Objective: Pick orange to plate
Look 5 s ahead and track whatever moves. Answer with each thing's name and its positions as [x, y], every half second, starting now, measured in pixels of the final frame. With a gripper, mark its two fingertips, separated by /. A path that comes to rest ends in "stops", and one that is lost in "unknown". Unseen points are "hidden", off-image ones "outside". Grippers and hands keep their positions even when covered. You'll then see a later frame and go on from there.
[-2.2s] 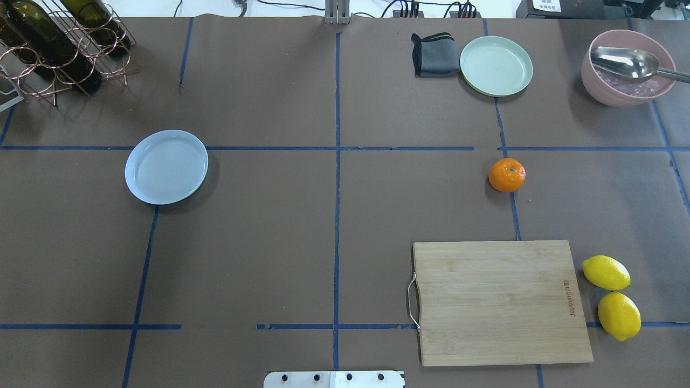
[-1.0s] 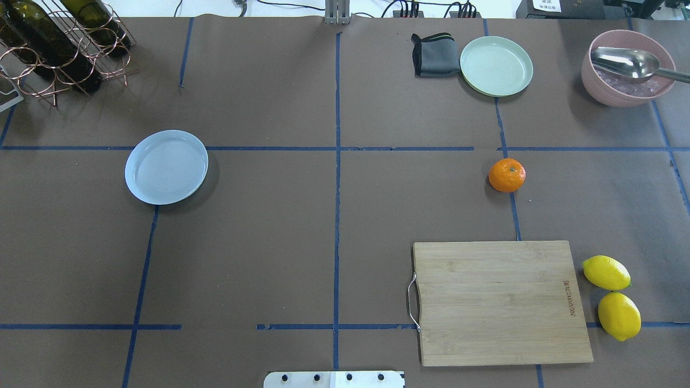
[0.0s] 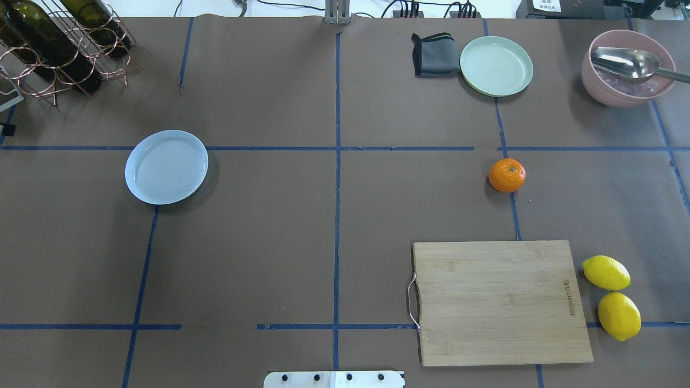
light blue plate: [166, 167] [166, 167] [166, 167] [166, 167] [175, 167] [220, 169] [279, 175] [336, 181] stops
robot's left gripper: outside/[5, 130] [76, 153]/[104, 155] [119, 160]/[137, 160] [125, 167]/[141, 167] [137, 165]/[138, 165] [175, 141]/[176, 141] [267, 158]/[268, 158] [297, 184]/[298, 184] [270, 175]/[292, 174] [142, 121]/[185, 131] outside

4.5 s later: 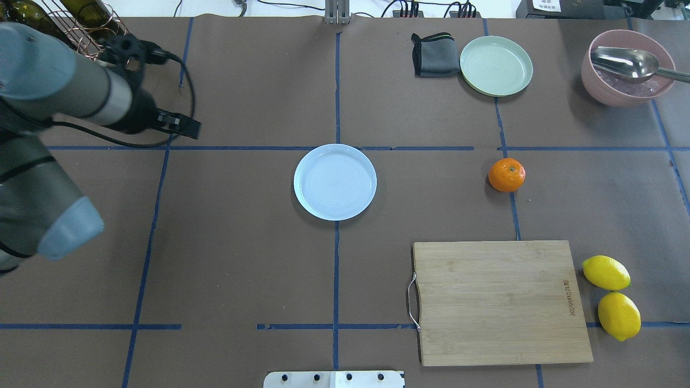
orange: [507, 175] [507, 175] [507, 175] [507, 175] [507, 175] [507, 175] [505, 176] [494, 174] [427, 168] [355, 168] [333, 172]
robot's left gripper: [139, 120]/[181, 130] outside outside outside stops
robot's right gripper: outside outside [643, 132]/[677, 120] [520, 145]/[559, 137] [488, 151]/[526, 143] [484, 165]/[522, 157] [484, 176]/[520, 167] [476, 176]/[506, 168] [409, 167]/[442, 162] [327, 160]/[359, 160] [318, 172]/[349, 172]

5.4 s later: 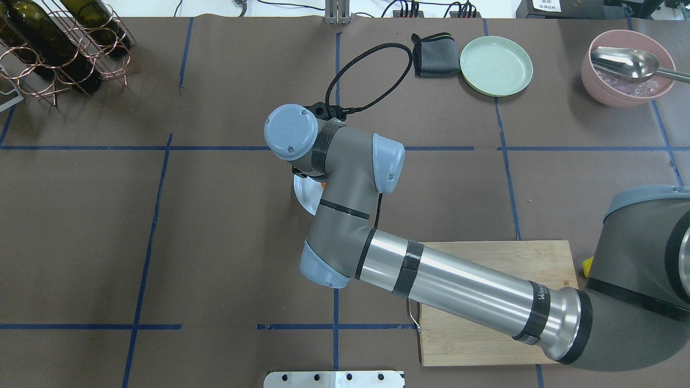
robot's right gripper: [322, 176]/[353, 176] [314, 172]/[351, 175] [327, 138]/[367, 139] [451, 81]/[494, 75] [603, 67]/[646, 57] outside outside outside stops

